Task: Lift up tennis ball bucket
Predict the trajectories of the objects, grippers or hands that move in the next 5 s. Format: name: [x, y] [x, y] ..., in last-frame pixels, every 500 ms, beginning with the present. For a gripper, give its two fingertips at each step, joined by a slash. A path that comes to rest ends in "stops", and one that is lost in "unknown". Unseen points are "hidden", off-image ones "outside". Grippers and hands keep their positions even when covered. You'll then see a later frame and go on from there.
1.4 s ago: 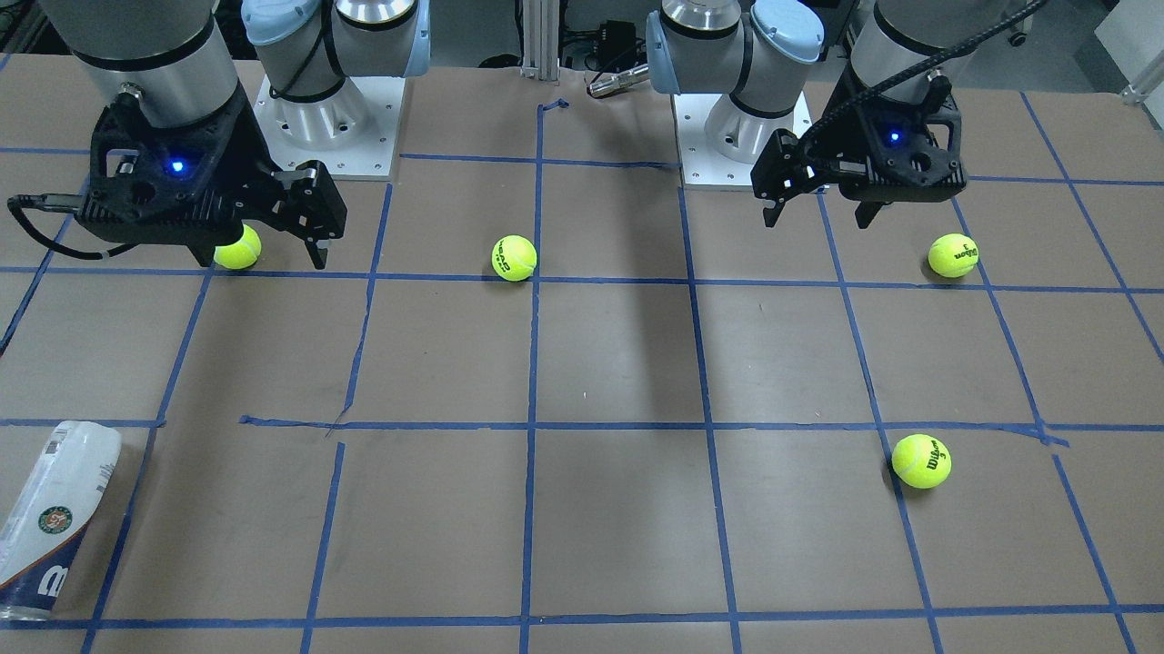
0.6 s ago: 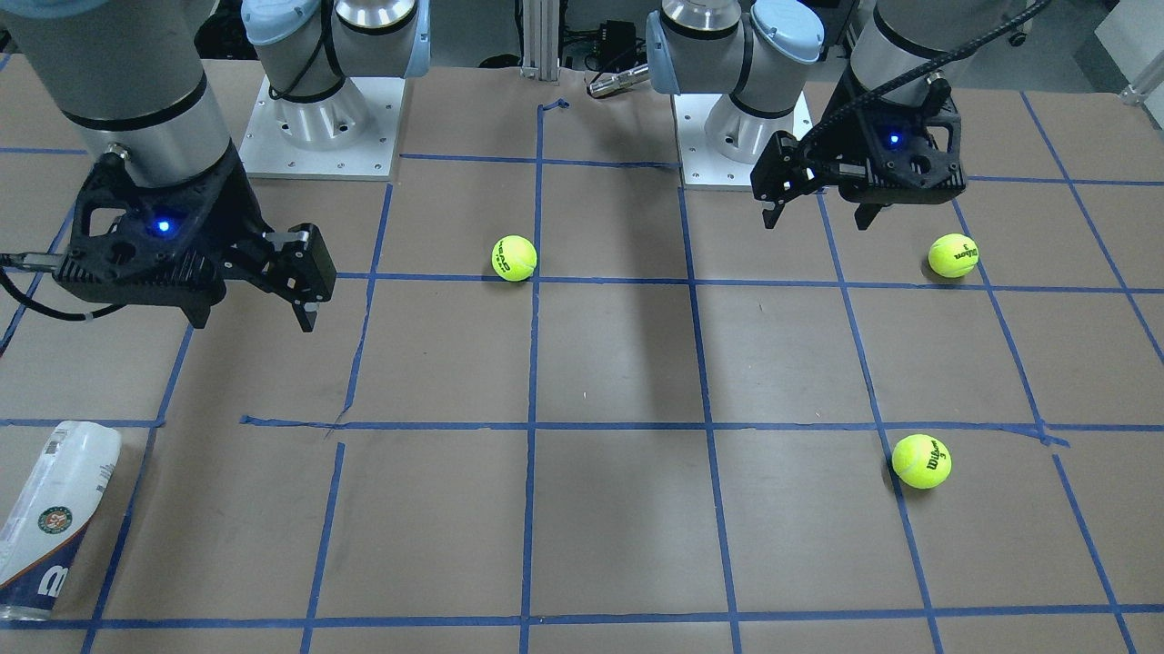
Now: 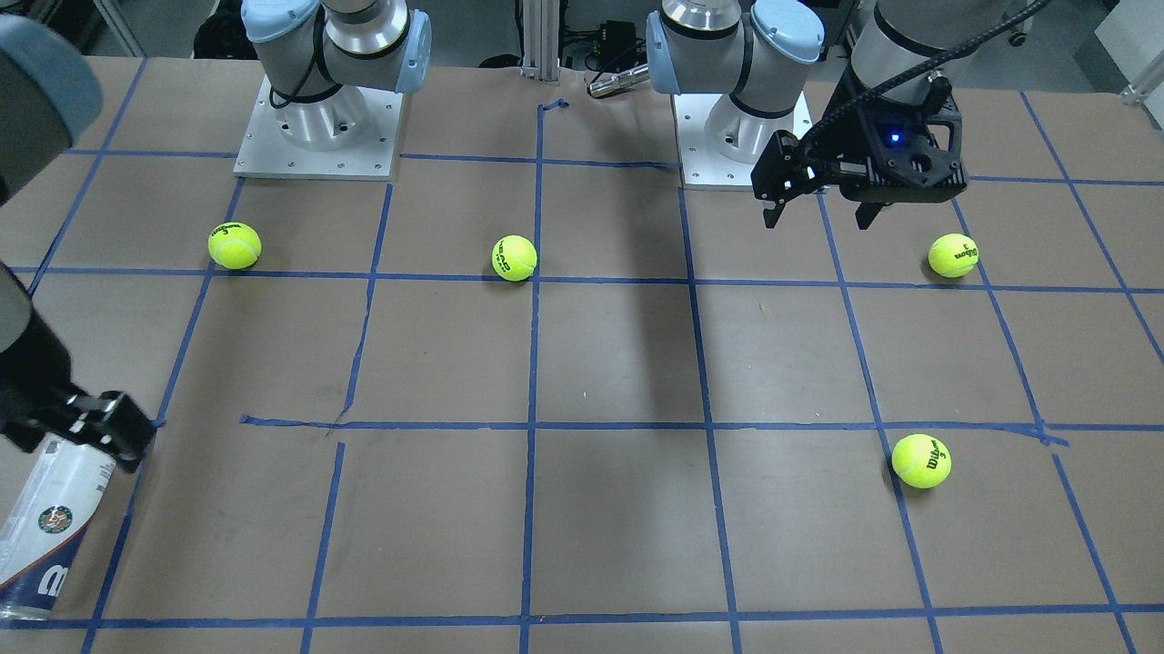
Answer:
clear tennis ball can with white label: [56, 520] [56, 520] [56, 520] [56, 520] [59, 519] [85, 509] [111, 500] [184, 486] [354, 462] [512, 440] [556, 449]
robot's left gripper: [856, 224]/[771, 223] [856, 225]/[771, 224] [856, 225]/[771, 225] [856, 225]/[771, 224] [856, 225]/[771, 224] [856, 225]/[771, 225] [856, 225]/[772, 224] [859, 225]/[775, 225] [872, 226]/[786, 224] [882, 226]/[795, 224] [882, 226]/[796, 224]
robot's right gripper: [132, 463]/[40, 445] [5, 559]/outside [25, 597]/outside [53, 594]/outside [51, 605]/outside [41, 603]/outside [114, 579]/[35, 588] [359, 529]/[290, 570] [569, 452]/[536, 502] [626, 418]/[616, 467] [646, 417]/[646, 463]

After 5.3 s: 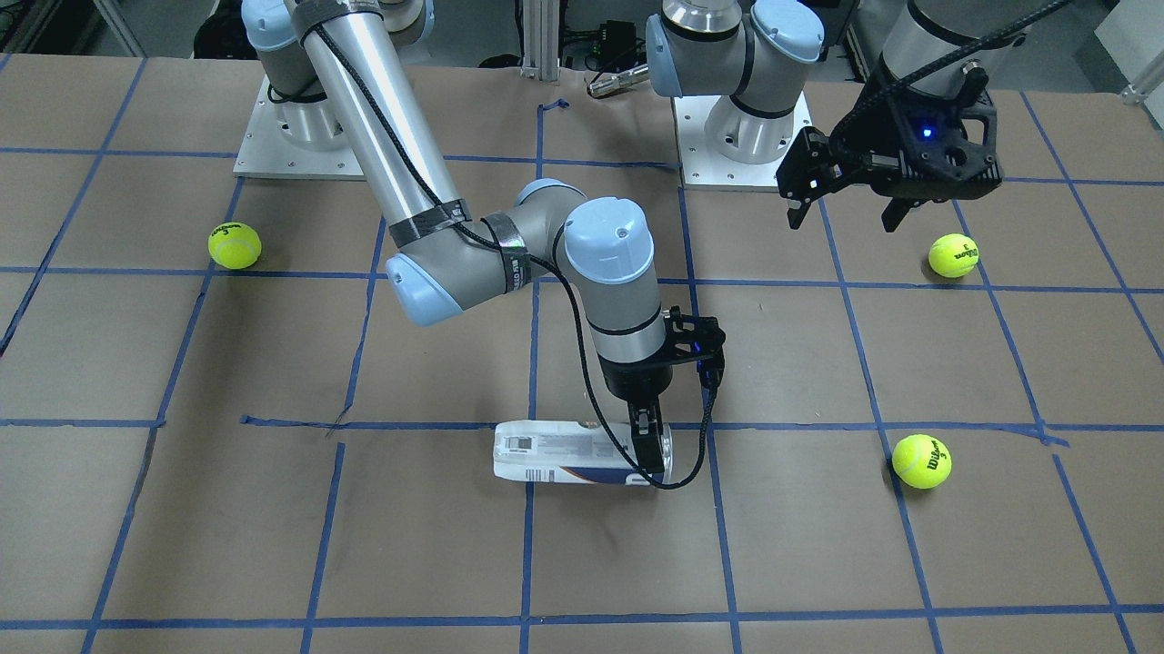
robot's left gripper: [882, 226]/[795, 224] [881, 227]/[795, 224] [879, 229]/[794, 227] [876, 236]/[791, 235] [825, 281]/[747, 272] [785, 371]/[715, 362] [749, 424]/[686, 416] [711, 451]/[655, 442] [684, 457]/[632, 449] [664, 448]/[615, 442] [642, 448]/[609, 446]
robot's right gripper: [651, 417]/[654, 468] [630, 437]/[619, 497] [502, 445]/[448, 513] [321, 357]/[217, 408] [295, 197]/[190, 213] [297, 162]/[198, 171] [285, 188]/[183, 194] stops

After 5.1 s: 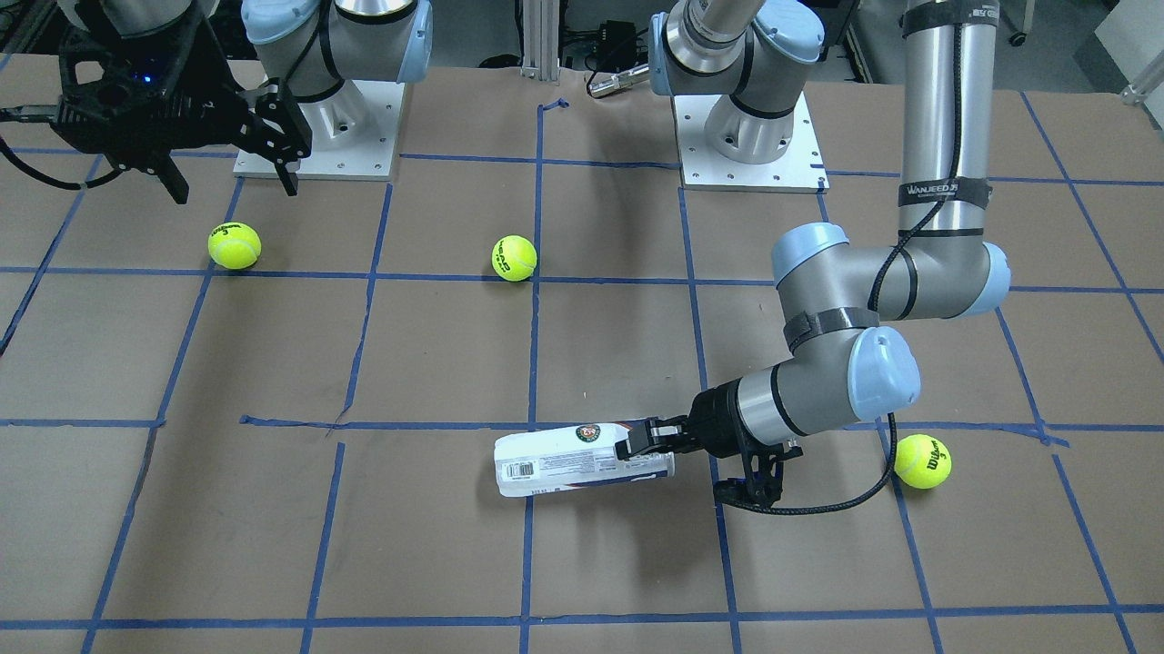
clear tennis ball can with white label: [584, 460] [642, 478] [678, 491] [670, 493] [662, 496] stops
robot's left gripper: [636, 451]/[615, 451] [649, 480]/[643, 483] [694, 487]/[690, 489] [674, 496]/[669, 496] [641, 497]/[635, 497] [641, 489]/[614, 489] [674, 468]/[586, 465] [718, 400]/[621, 395] [841, 320]/[739, 312] [896, 250]/[801, 248] [883, 221]/[793, 219]
robot's right gripper: [289, 192]/[189, 199] [289, 193]/[189, 200] [290, 194]/[190, 201] [291, 195]/[191, 201] [295, 196]/[197, 203] [295, 196]/[197, 203] [295, 196]/[197, 203] [295, 196]/[197, 203] [294, 195]/[196, 202] [295, 191]/[196, 196] [317, 189]/[220, 189]

